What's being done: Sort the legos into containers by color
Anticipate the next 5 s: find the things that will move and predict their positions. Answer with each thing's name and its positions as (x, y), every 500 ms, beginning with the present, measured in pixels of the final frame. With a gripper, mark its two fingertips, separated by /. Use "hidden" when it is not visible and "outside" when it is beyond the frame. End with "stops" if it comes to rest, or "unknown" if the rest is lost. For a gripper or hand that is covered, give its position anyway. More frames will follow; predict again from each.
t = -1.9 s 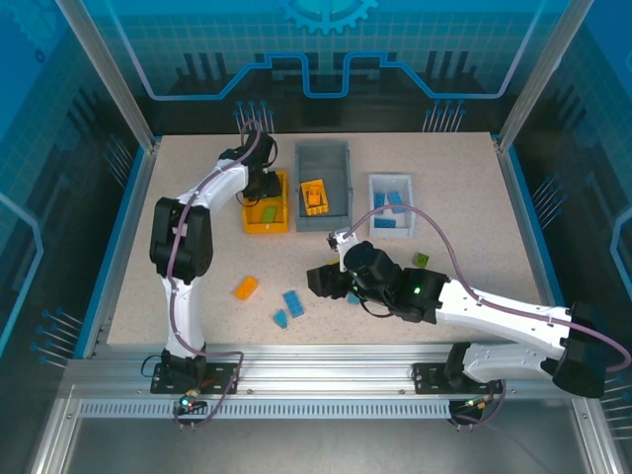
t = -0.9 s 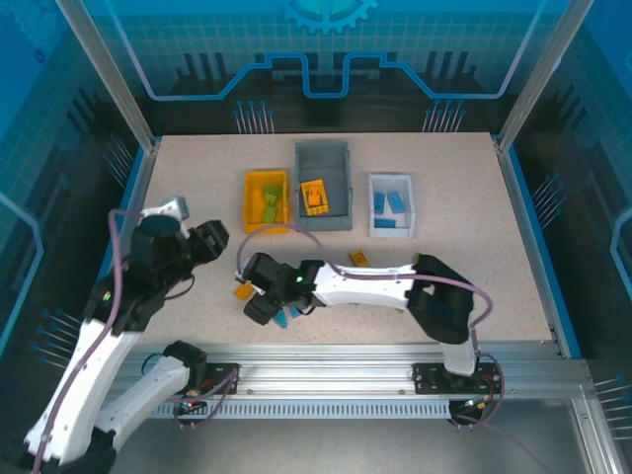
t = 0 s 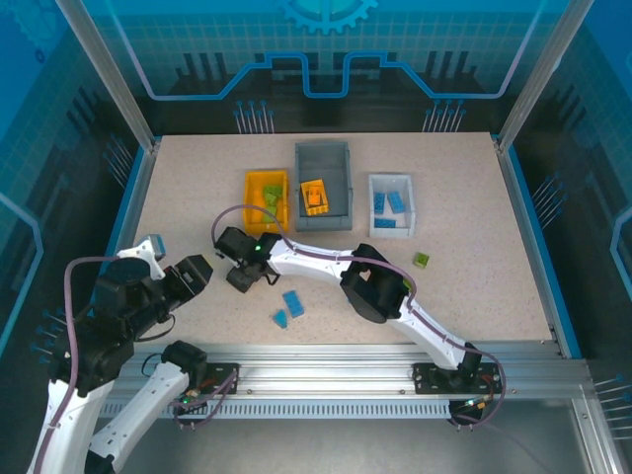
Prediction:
robot's left gripper: (195, 269)/(209, 260) (223, 270)/(236, 261) (284, 265)/(298, 260) (284, 262)/(298, 258) (275, 277)/(290, 273) (293, 293)/(312, 291) (326, 287)/(346, 278) (353, 270)/(372, 259) (407, 267)/(429, 266) (410, 259)/(432, 268) (413, 258)/(422, 264)
robot's right gripper: (240, 280)/(254, 263) (270, 268)/(278, 261) (318, 206)/(328, 203) (318, 209)/(335, 204) (324, 212)/(343, 208) (383, 273)/(402, 272) (399, 283)/(419, 283) (405, 277)/(426, 278) (443, 258)/(464, 263) stops

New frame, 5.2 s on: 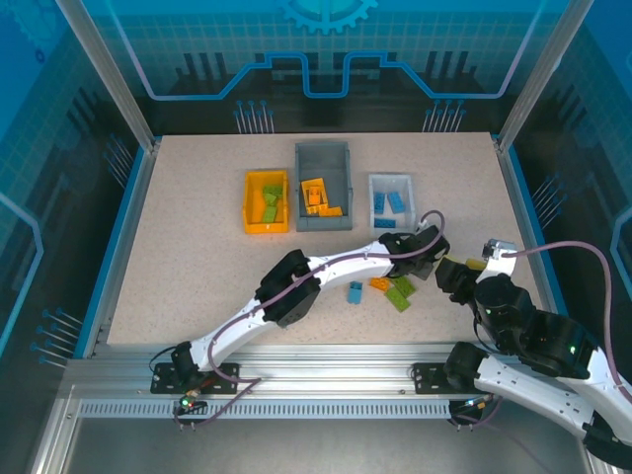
robot's left gripper: (414, 258)/(422, 262) (362, 220)/(372, 222) (255, 206)/(265, 204) (258, 203)/(269, 201) (253, 203)/(269, 201) (245, 196)/(263, 191) (225, 236)/(243, 229) (223, 253)/(240, 245) (272, 252)/(288, 247) (319, 259)/(336, 258) (320, 263)/(341, 265)
robot's right gripper: (445, 257)/(467, 261) (401, 260)/(423, 257) (323, 277)/(343, 267) (321, 276)/(341, 267) (319, 282)/(340, 273) (299, 316)/(320, 301) (295, 323)/(316, 309) (292, 305)/(302, 300) (357, 238)/(367, 237) (386, 208)/(398, 210) (383, 196)/(401, 199)

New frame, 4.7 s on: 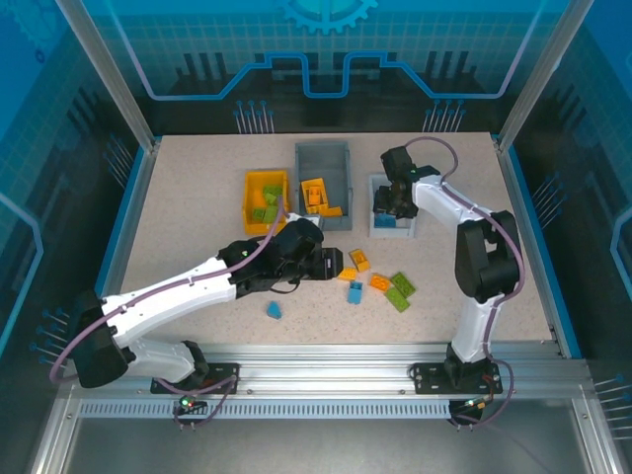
yellow-orange lego brick: (359, 260) hidden hidden (359, 260) (359, 260) hidden hidden (332, 202) (336, 201) stops
robot's left gripper: (320, 261)/(338, 261) (327, 260)/(348, 264) (366, 290)/(386, 292) (340, 256)/(364, 255) (349, 257)/(370, 256) (351, 260)/(362, 261) (329, 209)/(341, 208) (318, 196)/(329, 194) (314, 197)/(331, 193) (301, 242)/(320, 241) (281, 278)/(296, 278)
robot's right gripper: (382, 208)/(400, 211) (393, 193)/(410, 196) (433, 248)/(452, 251) (424, 259)/(443, 261) (419, 260)/(439, 262) (417, 260)/(436, 262) (409, 258)/(428, 260) (396, 262)/(414, 262) (378, 275)/(398, 273) (348, 300)/(374, 298) (347, 289)/(361, 290)

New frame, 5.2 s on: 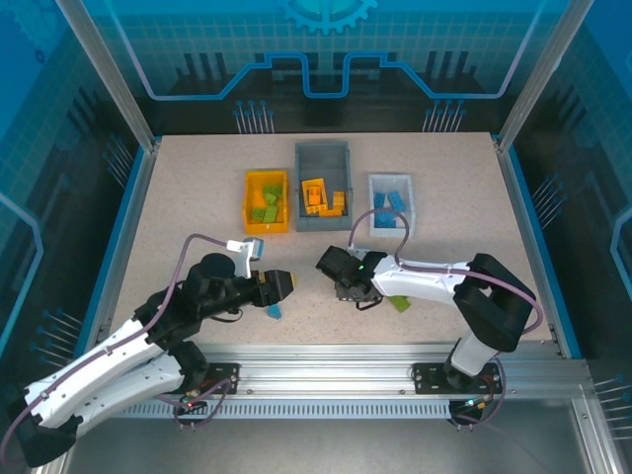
orange lego brick: hidden (379, 282) (379, 282) hidden hidden hidden hidden hidden hidden hidden (367, 268)
lime green lego brick: (397, 299) (397, 299) (397, 299) hidden hidden hidden hidden hidden hidden hidden (313, 253)
robot's left gripper: (280, 278)/(295, 278) (297, 266)/(314, 265) (315, 261)/(332, 263) (362, 289)/(380, 294) (381, 304)/(403, 311) (386, 306)/(412, 308) (384, 307)/(409, 308) (375, 299)/(395, 300) (354, 294)/(376, 295) (357, 289)/(367, 290) (310, 250)/(320, 247)
robot's right gripper: (349, 287)/(357, 288) (387, 207)/(395, 209) (377, 195)/(395, 197) (399, 185)/(423, 189) (448, 225)/(475, 233) (449, 239)/(476, 247) (451, 240)/(478, 248) (448, 244)/(475, 252) (443, 247)/(469, 255) (432, 247)/(457, 253) (398, 246)/(420, 247)

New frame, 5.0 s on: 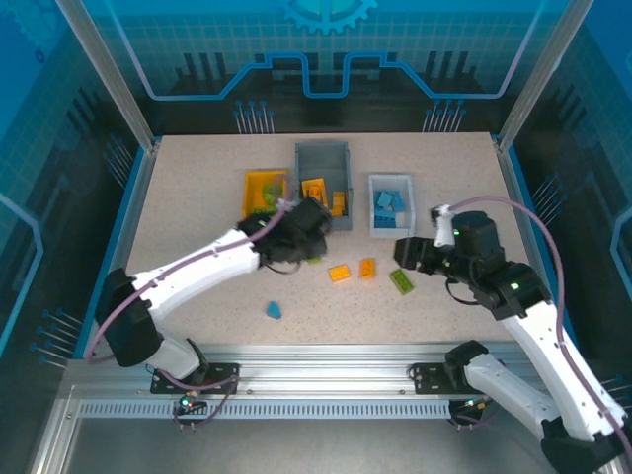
rounded light blue lego: (274, 310) (274, 310) hidden hidden hidden hidden hidden hidden (399, 222) stops
lime green lego brick: (313, 253) (280, 213) (266, 199) stops
robot's left gripper: (308, 248)/(318, 245) (253, 197)/(263, 193) (255, 192)/(272, 187) (233, 184)/(253, 175) (224, 224)/(241, 214) (278, 249)/(295, 244) (353, 266)/(373, 270) (364, 282)/(385, 289) (390, 283)/(414, 289) (389, 287)/(416, 286) (385, 283)/(405, 280)
robot's right gripper: (397, 246)/(418, 247) (311, 264)/(333, 254) (265, 295)/(288, 278) (265, 315)/(285, 297) (270, 313)/(280, 304) (326, 245)/(337, 242) (387, 202)/(397, 203) (385, 202)/(403, 203) (428, 210)/(453, 214) (455, 237)/(479, 242) (463, 248)/(486, 255)

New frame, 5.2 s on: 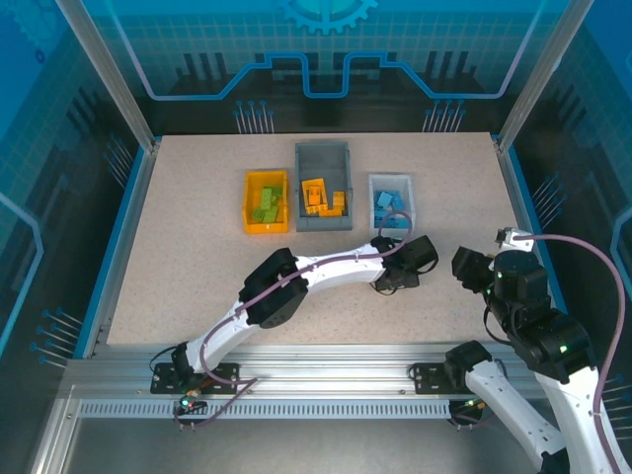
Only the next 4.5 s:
long green lego brick: hidden hidden (395, 265) hidden hidden hidden hidden (268, 212) stops
robot's left gripper: (386, 282)/(406, 279) (395, 260)/(420, 269) (394, 240)/(412, 259) (394, 256)/(405, 270) (396, 259)/(402, 266) (356, 225)/(366, 229) (260, 201)/(269, 198) (259, 204)/(276, 200) (269, 200)/(286, 199) (288, 270)/(303, 271)
robot's right gripper: (464, 249)/(486, 256) (462, 251)/(485, 257) (465, 254)/(488, 261) (465, 254)/(488, 261) (465, 254)/(487, 261) (419, 250)/(440, 250) (343, 259)/(364, 252) (344, 261)/(365, 255) (366, 267)/(392, 270) (370, 275)/(391, 277)

